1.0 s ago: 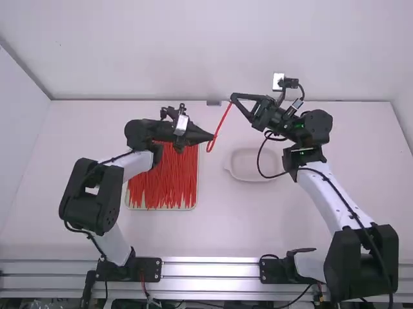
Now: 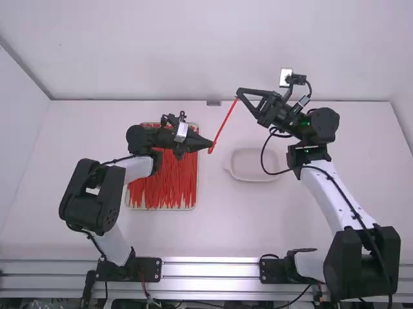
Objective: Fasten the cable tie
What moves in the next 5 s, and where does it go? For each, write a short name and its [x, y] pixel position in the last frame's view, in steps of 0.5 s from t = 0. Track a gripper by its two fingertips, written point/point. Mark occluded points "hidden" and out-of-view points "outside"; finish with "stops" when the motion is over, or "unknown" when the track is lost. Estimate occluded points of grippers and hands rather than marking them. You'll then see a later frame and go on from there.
red cable tie: [222, 127] [223, 128] [211, 117] [211, 102] [217, 98] [220, 97] [239, 93] [254, 100] [260, 112] [265, 129] [262, 138]
robot's left gripper: [214, 145]/[214, 145] [213, 150]/[213, 150] [205, 138]/[205, 138] [204, 120]/[204, 120] [212, 123]/[212, 123] [211, 123]/[211, 123] [203, 99]/[199, 129] [183, 92]/[185, 105] [175, 108]/[191, 111] [158, 130]/[180, 130] [156, 145]/[178, 145]
robot's right gripper: [240, 89]/[240, 89] [247, 80]/[249, 76] [249, 88]/[254, 80] [228, 111]/[236, 102] [206, 118]/[215, 106] [212, 109]/[212, 109] [227, 107]/[227, 107] [243, 111]/[243, 111] [254, 119]/[254, 119] [260, 137]/[260, 137] [259, 145]/[259, 145]

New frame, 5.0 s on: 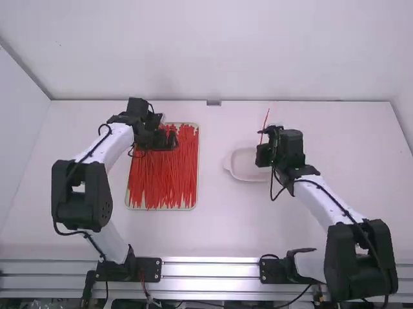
red cable tie: [262, 138] [261, 147] [262, 148] [253, 155] [247, 161] stops
robot's left gripper: [156, 145]/[178, 145] [156, 152]/[178, 152] [156, 153]/[178, 153] [156, 153]/[178, 153] [156, 153]/[178, 152] [152, 147]/[176, 147] [154, 146]/[179, 150] [141, 145]/[170, 149] [131, 144]/[157, 147] [123, 146]/[141, 147] [127, 158]/[134, 159]
robot's right gripper: [259, 145]/[259, 145] [259, 154]/[259, 154] [260, 154]/[260, 154] [259, 154]/[261, 154] [248, 155]/[273, 152] [252, 156]/[278, 154] [257, 156]/[285, 155] [257, 157]/[285, 156] [266, 151]/[292, 150] [287, 170]/[304, 170] [289, 182]/[296, 182]

